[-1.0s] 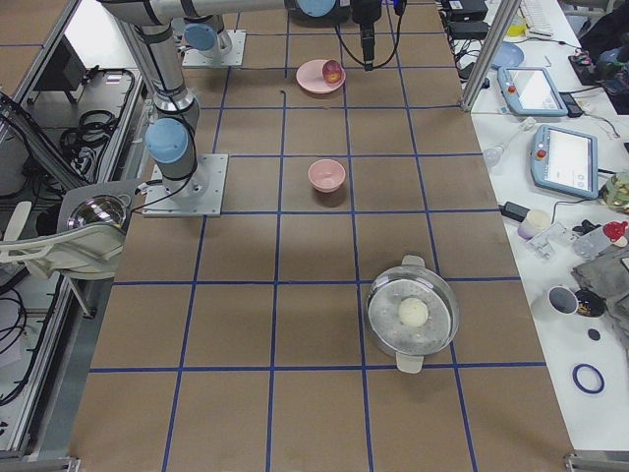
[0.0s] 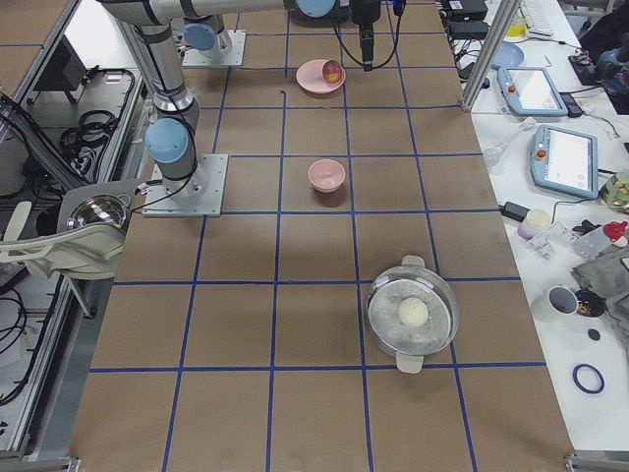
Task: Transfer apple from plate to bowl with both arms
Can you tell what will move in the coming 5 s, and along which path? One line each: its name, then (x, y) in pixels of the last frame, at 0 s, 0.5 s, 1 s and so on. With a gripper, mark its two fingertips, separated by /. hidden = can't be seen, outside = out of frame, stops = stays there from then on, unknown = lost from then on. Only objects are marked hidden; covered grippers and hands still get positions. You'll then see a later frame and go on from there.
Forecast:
red apple: (332, 72) (332, 72) (332, 72) (332, 72) (332, 72) (332, 72) (332, 72) (332, 72) (332, 72) (333, 70) (339, 57)
small pink bowl: (326, 175) (326, 175) (326, 175) (326, 175) (326, 175) (326, 175) (326, 175) (326, 175) (326, 176) (326, 172) (328, 147)
left gripper: outside outside outside outside outside outside outside outside outside (338, 77)/(336, 67) (345, 64)/(343, 54)
right gripper: (368, 70)/(368, 62) (368, 70)/(368, 62) (368, 70)/(368, 62) (368, 70)/(368, 62) (368, 71)/(368, 63) (366, 88)/(365, 79) (358, 129)/(357, 120) (348, 157)/(348, 147) (337, 176)/(337, 168) (328, 188)/(328, 181) (329, 162)/(329, 157)

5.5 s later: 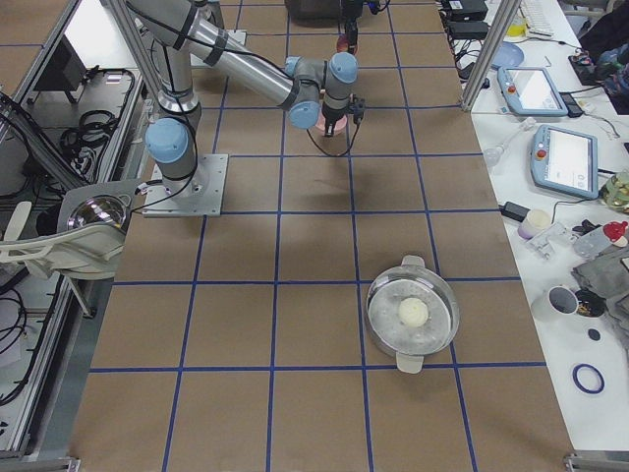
red apple: (346, 44) hidden hidden hidden hidden (326, 110) (326, 113) (326, 118) stops
left gripper: (352, 51)/(350, 41) outside outside outside outside (332, 117)/(331, 106) (332, 119)/(331, 108) (332, 121)/(331, 111) (331, 123)/(330, 113) outside outside
right gripper: (329, 136)/(329, 131) (343, 133)/(343, 126) (357, 129)/(357, 122) (361, 116)/(361, 108) (362, 100)/(362, 92) (363, 84)/(363, 77) stops

